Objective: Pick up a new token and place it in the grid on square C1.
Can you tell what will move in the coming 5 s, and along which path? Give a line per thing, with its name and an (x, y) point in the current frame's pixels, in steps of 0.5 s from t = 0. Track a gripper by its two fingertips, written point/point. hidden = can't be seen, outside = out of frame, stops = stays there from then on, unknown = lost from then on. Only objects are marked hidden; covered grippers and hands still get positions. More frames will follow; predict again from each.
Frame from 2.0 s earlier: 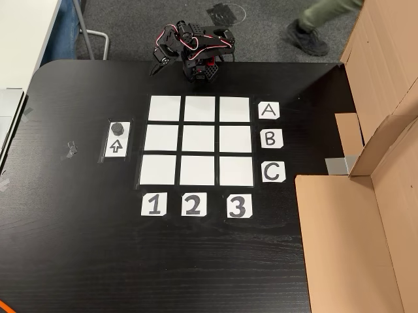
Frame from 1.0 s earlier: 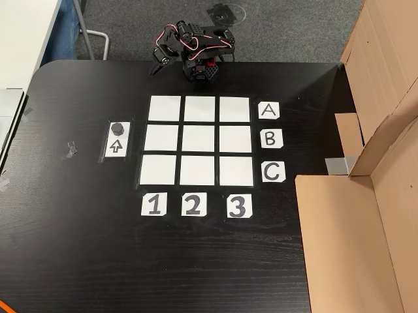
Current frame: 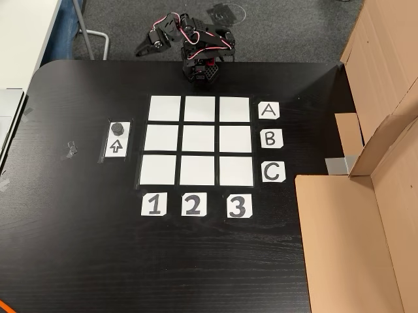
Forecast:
black robot gripper: (135, 55)/(137, 56) (116, 52)/(118, 53) (95, 72)/(102, 72) (91, 90)/(104, 89) (101, 102)/(116, 100) (102, 109)/(119, 104) (101, 114)/(114, 106) (105, 118)/(113, 109) (110, 123)/(114, 112) (117, 130)/(118, 119) (119, 133)/(118, 123)

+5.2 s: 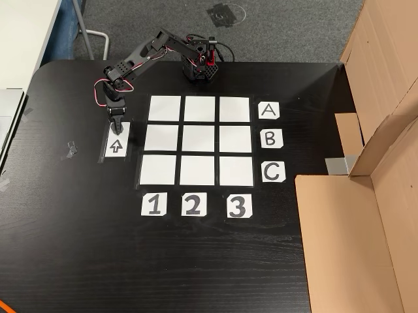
dark grey octagonal token: (117, 128) (106, 121) (118, 130) (135, 142) (149, 152) (156, 158) (161, 165) (163, 171) stops
black robot gripper: (118, 133)/(118, 124) (106, 127)/(107, 118) (118, 136)/(119, 126) (136, 149)/(136, 138) (149, 159)/(149, 148) (157, 166)/(157, 154) (157, 170)/(158, 155) (148, 160)/(151, 143) (133, 122)/(138, 113) (120, 76)/(126, 76) (112, 39)/(115, 41)

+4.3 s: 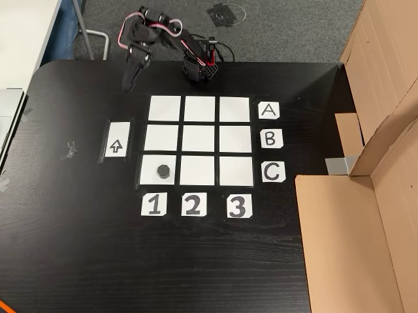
black robot gripper: (123, 91)/(130, 90) (115, 54)/(120, 55) (106, 17)/(109, 20) (95, 1)/(106, 20) (112, 32)/(126, 40) (135, 50)/(138, 52) (142, 62)/(144, 63) (145, 65)/(147, 66) (146, 66)/(148, 67) stops

